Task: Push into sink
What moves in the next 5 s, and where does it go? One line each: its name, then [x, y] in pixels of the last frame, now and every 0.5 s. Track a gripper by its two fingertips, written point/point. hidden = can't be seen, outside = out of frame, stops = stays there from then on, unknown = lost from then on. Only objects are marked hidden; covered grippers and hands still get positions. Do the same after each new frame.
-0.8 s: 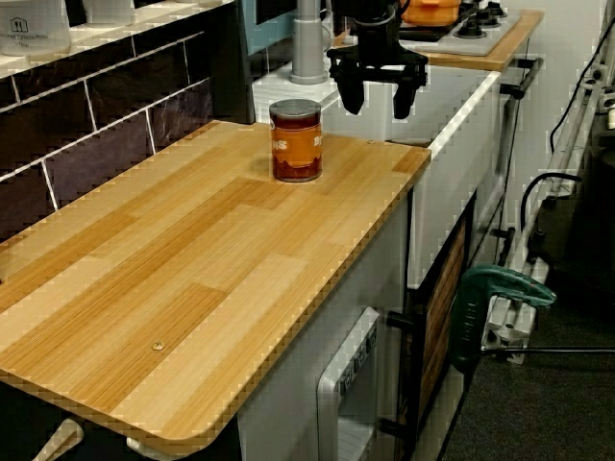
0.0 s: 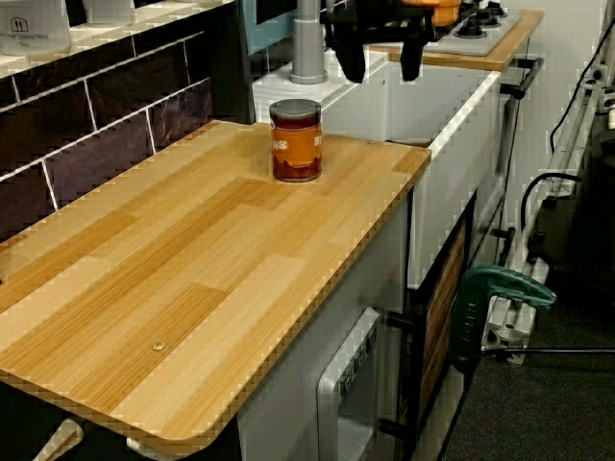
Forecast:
orange bean can: [296, 140] [296, 140] [296, 140] [296, 140] [286, 140] [274, 140] [267, 140] [267, 140] [267, 140] [277, 127] [287, 114]
black robot gripper: [357, 82]/[409, 80] [320, 99]/[375, 98] [284, 116]/[340, 117] [247, 134]/[306, 136] [247, 146]/[304, 146] [255, 158]/[310, 155] [248, 162]/[301, 158] [213, 174]/[266, 170] [174, 199]/[230, 192] [198, 178]/[251, 171] [223, 157]/[273, 150]

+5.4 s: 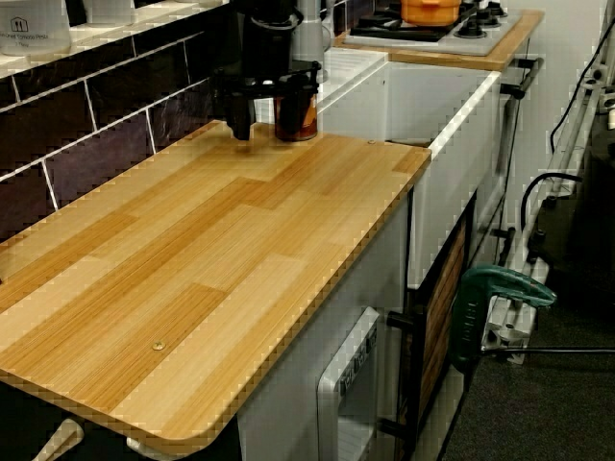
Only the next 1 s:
black robot gripper: [242, 140]/[290, 134] [255, 122]/[305, 117] [262, 110]/[313, 108]

